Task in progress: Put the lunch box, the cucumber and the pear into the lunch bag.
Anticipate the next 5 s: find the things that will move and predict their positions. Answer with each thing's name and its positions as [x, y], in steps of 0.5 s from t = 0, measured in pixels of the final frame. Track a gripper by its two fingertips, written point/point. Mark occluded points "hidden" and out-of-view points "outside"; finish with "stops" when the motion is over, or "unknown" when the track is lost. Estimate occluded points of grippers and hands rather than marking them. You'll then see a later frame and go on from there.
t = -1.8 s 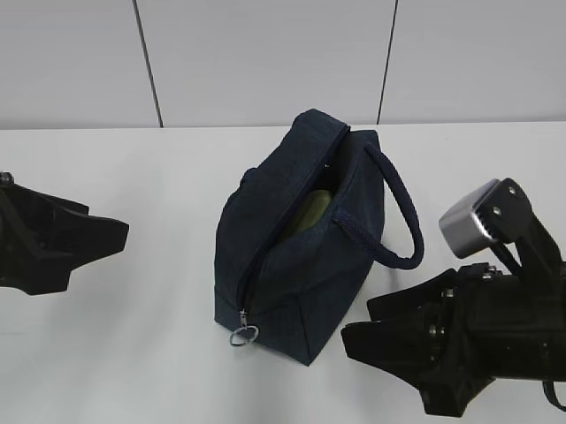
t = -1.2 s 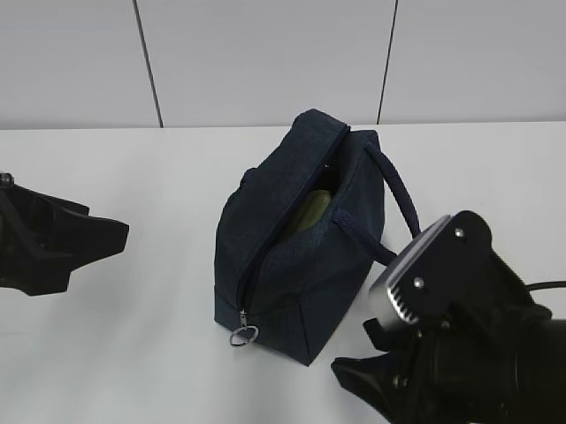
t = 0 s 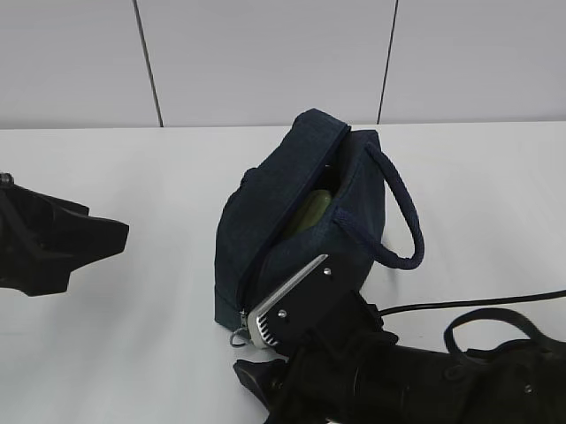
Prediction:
robot's left gripper: [95, 225]/[122, 236] [95, 225]/[122, 236] [95, 225]/[122, 236] [95, 225]/[122, 236] [95, 225]/[122, 236] [95, 225]/[122, 236] [95, 225]/[122, 236] [95, 225]/[122, 236] [95, 225]/[122, 236] [127, 258]/[150, 273] [166, 241]/[179, 256]
robot's right gripper: [242, 374]/[270, 344] [234, 377]/[262, 350] [231, 366]/[260, 341] [218, 363]/[247, 337] [227, 360]/[248, 341] [242, 349]/[255, 338] [248, 340]/[248, 340] [247, 333]/[247, 333] [230, 289]/[230, 289] [225, 243]/[225, 243] [230, 226]/[230, 226]

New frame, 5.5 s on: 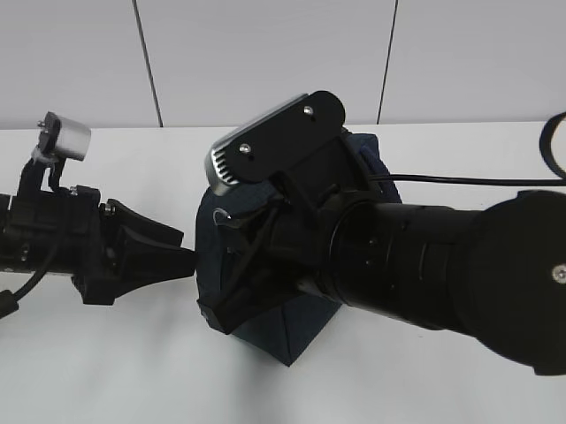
robot's left gripper: [187, 249]/[196, 263] [206, 245]/[213, 262] [219, 262]/[219, 263] [220, 262]/[220, 262] [219, 262]/[220, 263] [219, 265]/[219, 265] [219, 266]/[219, 266] [204, 258]/[212, 272] [87, 239]/[106, 251] outside/[5, 239] outside
robot's right gripper: [230, 232]/[230, 232] [230, 232]/[230, 232] [231, 233]/[231, 233] [260, 176]/[260, 176] [326, 110]/[326, 110] [347, 102]/[347, 102] [359, 152]/[359, 152] [341, 86]/[378, 88] [349, 67]/[385, 66] [461, 183]/[503, 172] outside

